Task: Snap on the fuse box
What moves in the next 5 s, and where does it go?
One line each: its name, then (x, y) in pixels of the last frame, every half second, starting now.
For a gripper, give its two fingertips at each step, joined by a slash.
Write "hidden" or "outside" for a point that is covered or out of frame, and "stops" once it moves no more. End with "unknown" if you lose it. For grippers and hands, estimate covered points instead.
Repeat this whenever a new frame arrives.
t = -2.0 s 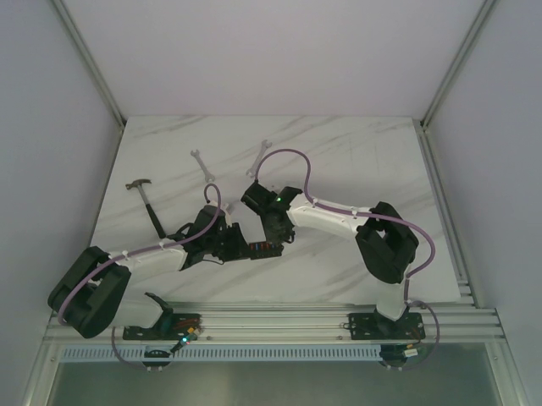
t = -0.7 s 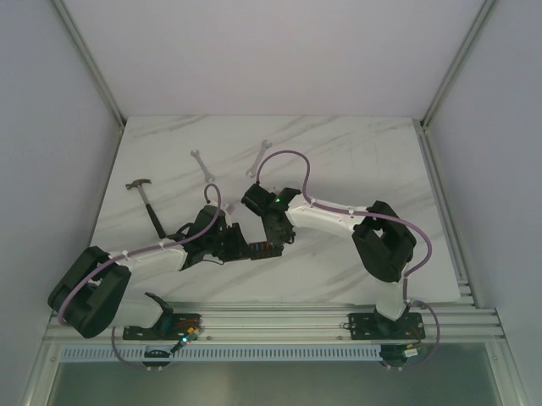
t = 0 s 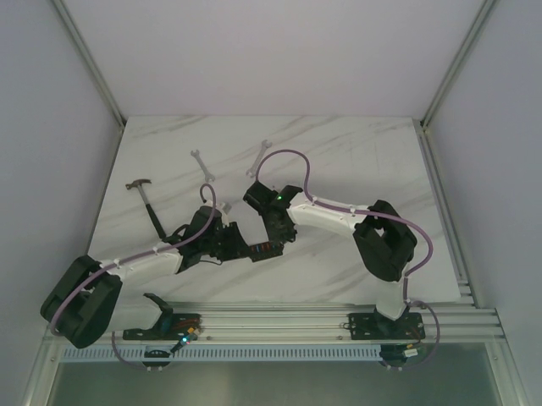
robot's left gripper: (246, 254)/(253, 253) (247, 255)/(253, 253) (248, 254)/(254, 252) (248, 254)/(254, 252) (248, 255)/(255, 253) (248, 255)/(255, 253) (247, 255)/(254, 253) (246, 254)/(254, 251) (242, 237)/(263, 240) (254, 235)/(275, 248) (252, 229)/(266, 232)
robot's right gripper: (277, 244)/(283, 242) (276, 241)/(282, 239) (278, 241)/(280, 240) (280, 243)/(280, 243) (279, 245)/(279, 245) (279, 245)/(279, 245) (280, 244)/(280, 244) (266, 229)/(280, 225) (297, 220)/(325, 216) (306, 220)/(334, 219) (306, 220)/(334, 218)

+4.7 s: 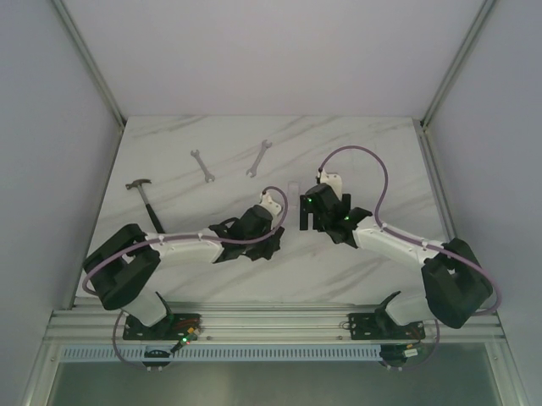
black fuse box: (264, 248) (262, 243) (259, 238) (264, 244) (269, 249) (272, 247) (276, 243) (279, 236) stops
clear plastic cover: (293, 194) hidden hidden hidden hidden hidden hidden (283, 224) (282, 228) (281, 233) (281, 234)
robot's left gripper: (256, 236)/(274, 247) (247, 222)/(261, 222) (252, 225)/(273, 219) (259, 243)/(280, 236) (256, 246)/(276, 238) (256, 261)/(264, 263) (269, 263)/(272, 264) (271, 244)/(282, 246) (223, 241)/(243, 236) stops
robot's right gripper: (306, 220)/(334, 219) (306, 221)/(334, 220) (294, 207)/(322, 204) (280, 194)/(306, 192) (289, 199)/(300, 198) (293, 205)/(305, 204) (297, 204)/(310, 204) (290, 216)/(302, 213) (277, 231)/(289, 227) (275, 235)/(287, 231) (274, 238)/(290, 233)

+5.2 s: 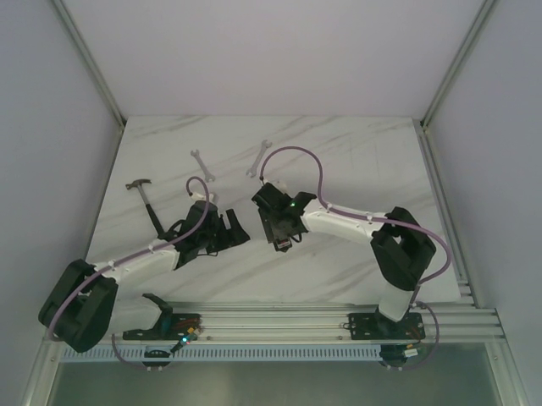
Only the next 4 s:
robot's left gripper: (228, 243)/(248, 237) (247, 226)/(266, 220) (255, 231)/(273, 226) (265, 225)/(275, 222) (267, 227)/(272, 225) (250, 234)/(264, 229) (189, 204)/(211, 190) (138, 214)/(162, 198) (152, 206)/(179, 200)
robot's right gripper: (273, 238)/(291, 232) (280, 227)/(288, 226) (281, 230)/(286, 230) (281, 229)/(284, 229) (278, 228)/(282, 228) (278, 224)/(290, 222) (352, 194)/(380, 202) (379, 203)/(406, 213) (372, 196)/(400, 202)

